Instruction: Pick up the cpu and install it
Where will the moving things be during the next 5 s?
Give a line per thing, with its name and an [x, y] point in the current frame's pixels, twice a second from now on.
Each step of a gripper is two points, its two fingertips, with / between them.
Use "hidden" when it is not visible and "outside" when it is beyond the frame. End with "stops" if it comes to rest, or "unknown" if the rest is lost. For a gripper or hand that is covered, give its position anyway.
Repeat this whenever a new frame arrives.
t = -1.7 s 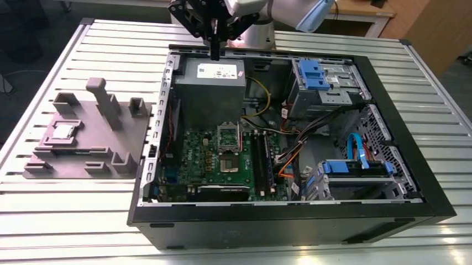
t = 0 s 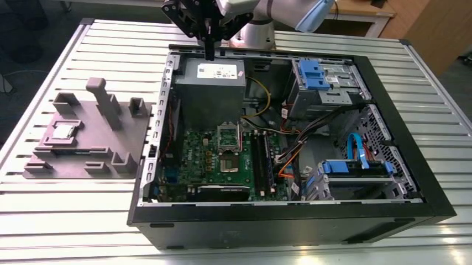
gripper: [211, 60]/[211, 60] [210, 60]/[210, 60] [210, 60]/[209, 60] [209, 60]/[209, 60] [208, 60]/[208, 60] [207, 60]/[207, 60] [200, 60]/[200, 60] [200, 60]/[200, 60] stops

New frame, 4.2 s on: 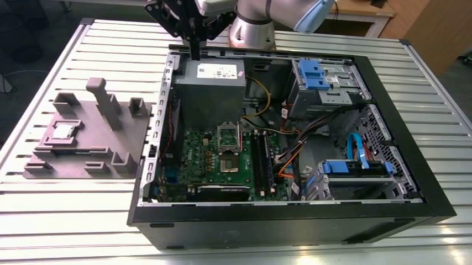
gripper: [197, 60]/[197, 60] [197, 60]/[196, 60] [196, 60]/[196, 60] [196, 60]/[196, 60] [194, 60]/[194, 60] [193, 60]/[193, 60] [191, 59]/[191, 59] [189, 59]/[189, 59] stops

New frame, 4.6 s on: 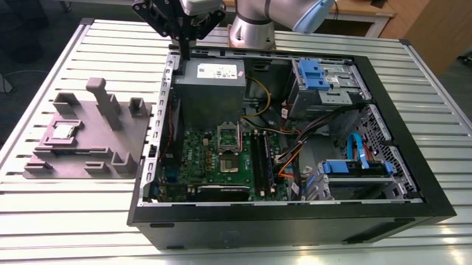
gripper: [187, 60]/[187, 60] [187, 60]/[186, 60] [186, 60]/[186, 60] [183, 60]/[183, 60] [183, 60]/[182, 60] [182, 60]/[182, 60] [181, 60]/[181, 60] [181, 60]/[180, 60] stops

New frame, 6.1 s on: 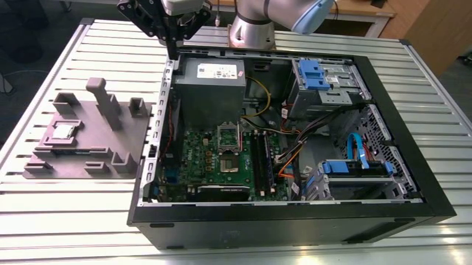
gripper: [176, 60]/[175, 60] [175, 60]/[175, 60] [174, 60]/[174, 60] [173, 60]/[173, 60] [172, 60]/[171, 60] [169, 59]/[169, 59] [168, 59]/[168, 59] [166, 59]/[166, 59] stops

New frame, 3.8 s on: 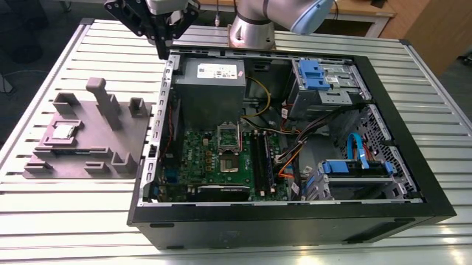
gripper: [166, 59]/[166, 59] [165, 59]/[165, 59] [164, 59]/[164, 59] [163, 59]/[163, 59] [163, 59]/[162, 59] [162, 59]/[162, 59] [159, 59]/[158, 59] [157, 59]/[157, 59] stops

